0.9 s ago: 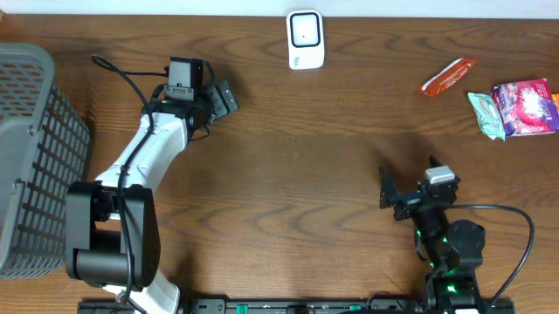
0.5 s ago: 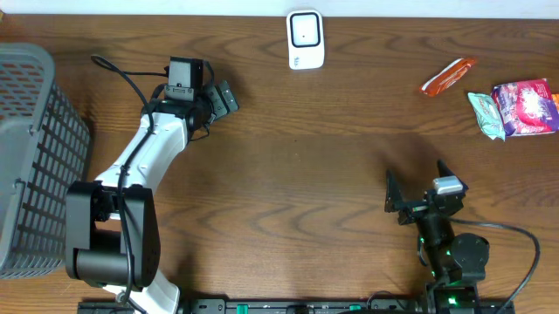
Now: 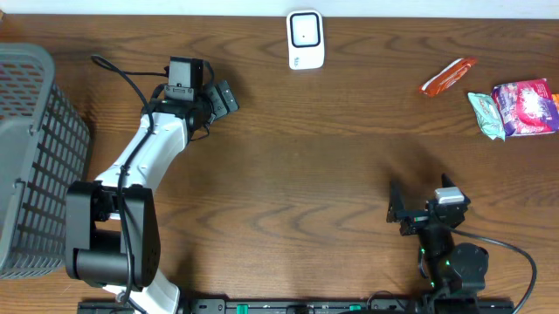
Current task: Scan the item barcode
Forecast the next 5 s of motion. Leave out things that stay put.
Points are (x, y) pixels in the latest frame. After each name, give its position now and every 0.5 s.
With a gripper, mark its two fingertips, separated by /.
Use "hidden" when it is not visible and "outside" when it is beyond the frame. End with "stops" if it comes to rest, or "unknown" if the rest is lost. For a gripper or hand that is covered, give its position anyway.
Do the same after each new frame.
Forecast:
robot's left gripper: (195, 112)/(230, 97) (195, 112)/(230, 97) (195, 112)/(230, 97) (195, 112)/(230, 97) (195, 112)/(230, 97) (194, 112)/(229, 98) (179, 144)/(218, 136) (173, 163)/(212, 156) (163, 173)/(203, 165) (157, 183)/(199, 175) (153, 187)/(197, 184)

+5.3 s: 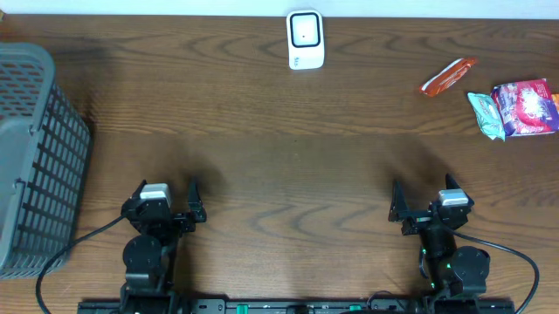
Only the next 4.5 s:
robot's left gripper: (146, 181)/(192, 179) (140, 179)/(189, 177) (129, 182)/(177, 176) stops

